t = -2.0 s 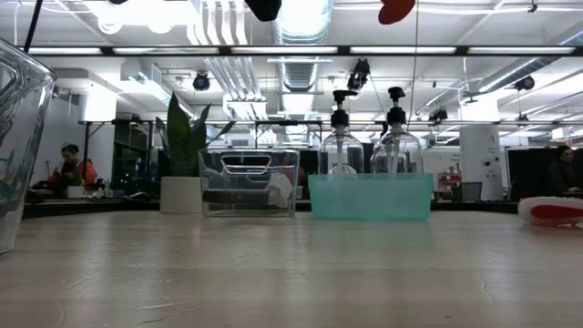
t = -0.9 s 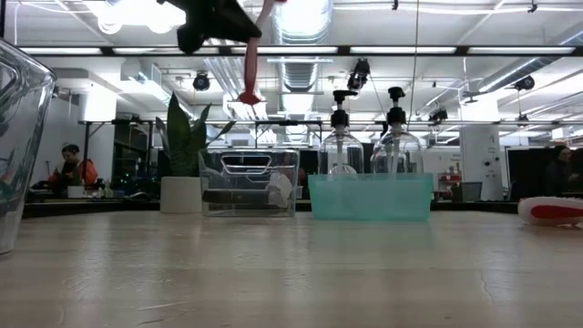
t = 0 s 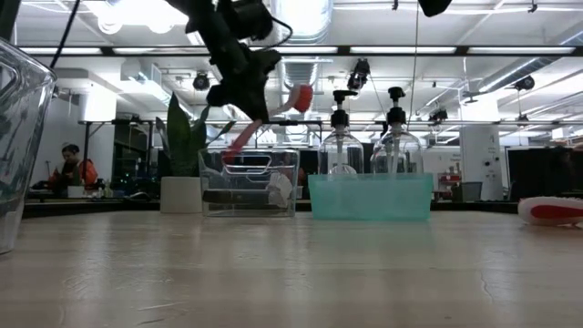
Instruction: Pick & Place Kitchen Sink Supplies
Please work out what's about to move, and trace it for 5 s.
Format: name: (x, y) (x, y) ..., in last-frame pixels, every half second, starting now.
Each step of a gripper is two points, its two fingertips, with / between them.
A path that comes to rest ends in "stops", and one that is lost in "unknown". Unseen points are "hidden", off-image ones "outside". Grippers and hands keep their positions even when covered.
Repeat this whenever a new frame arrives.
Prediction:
red and white dish brush: (268, 121) (250, 154) (248, 172) stops
red and white dish brush: (558, 211) (558, 211) (558, 211) (558, 211) (558, 211) (558, 211) (558, 211) (559, 212) (538, 210) (493, 109) (476, 42)
robot's left gripper: (262, 122)/(265, 121) (246, 153)/(249, 152) (244, 159)/(251, 156) (262, 125)/(272, 119) (303, 15)/outside outside outside outside outside outside outside
robot's right gripper: outside outside outside/(372, 7) (415, 22)/(411, 54) (495, 136)/(500, 145) (560, 183)/(569, 180) outside outside outside (533, 148)/(533, 150) outside

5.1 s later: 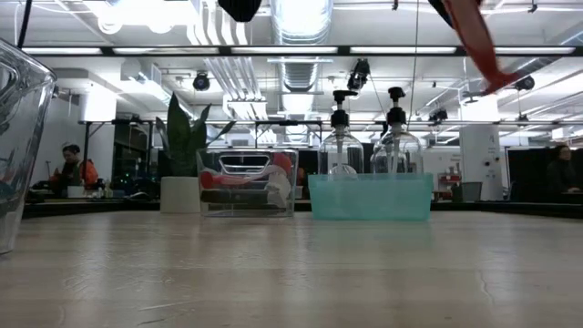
red and white dish brush: (474, 32) (396, 13) (393, 6) (366, 5) (383, 8) (319, 15) (252, 104) (196, 220) (196, 228) stops
robot's right gripper: outside outside outside outside outside outside outside outside (356, 43)/(322, 75) (282, 176)/(260, 172) (264, 218)/(252, 215)

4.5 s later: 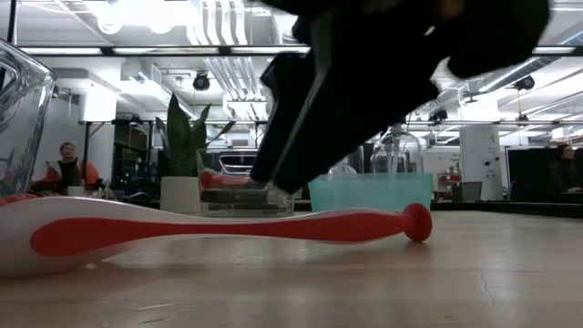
red and white dish brush: (196, 228) (197, 228) (198, 228) (205, 227) hidden hidden hidden hidden (351, 7) (327, 14) (288, 25)
robot's right gripper: (282, 176)/(260, 172) (264, 218)/(252, 215) (257, 249)/(247, 243) (275, 230)/(274, 230) outside outside outside outside outside outside outside

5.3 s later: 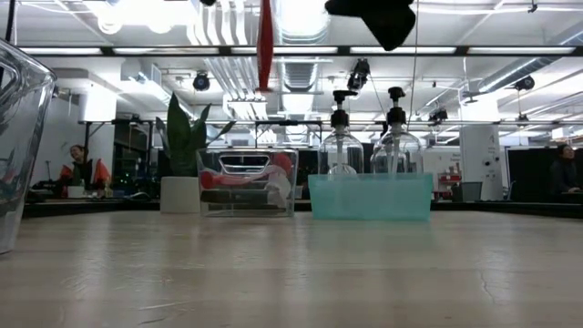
red and white dish brush: (265, 32) (253, 73) (254, 120) (259, 147) (271, 169) (278, 182) stops
robot's left gripper: outside (265, 49)/(267, 46) (270, 111)/(273, 108) (272, 141)/(279, 135) (262, 135)/(276, 119) (275, 72)/(283, 51) outside outside outside outside outside
robot's right gripper: outside/(325, 13) outside outside outside/(360, 18) outside/(372, 30) (471, 71)/(462, 95) outside outside outside outside outside

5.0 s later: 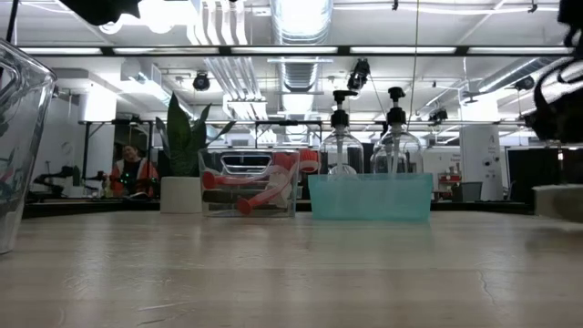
black-handled scrub brush: (563, 202) (492, 59) (426, 35) (360, 11) (353, 10) (357, 8) (324, 23) (291, 38) (258, 53) (258, 105) (266, 151)
robot's left gripper: outside outside outside outside outside outside outside (313, 9)/outside (253, 73)/(259, 69) (252, 125)/(259, 120) (251, 154)/(262, 147)
robot's right gripper: outside (457, 60)/(464, 73) outside outside outside outside outside outside outside outside outside

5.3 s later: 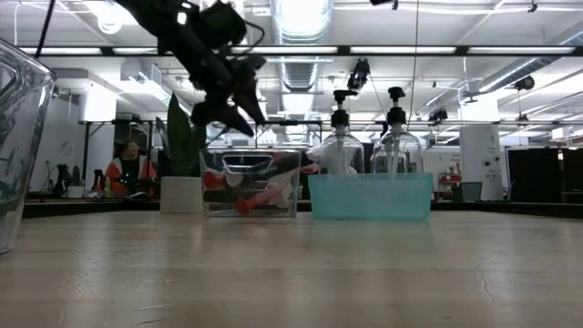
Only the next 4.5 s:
robot's left gripper: (254, 137)/(265, 128) (261, 56)/(262, 55) outside (172, 0)/(171, 0) (135, 16)/(135, 16) (132, 58)/(132, 58) (133, 75)/(133, 75) stops
robot's right gripper: outside (361, 10)/(361, 10) outside (435, 33)/(434, 34) (467, 27)/(467, 27) (473, 58)/(473, 58) stops

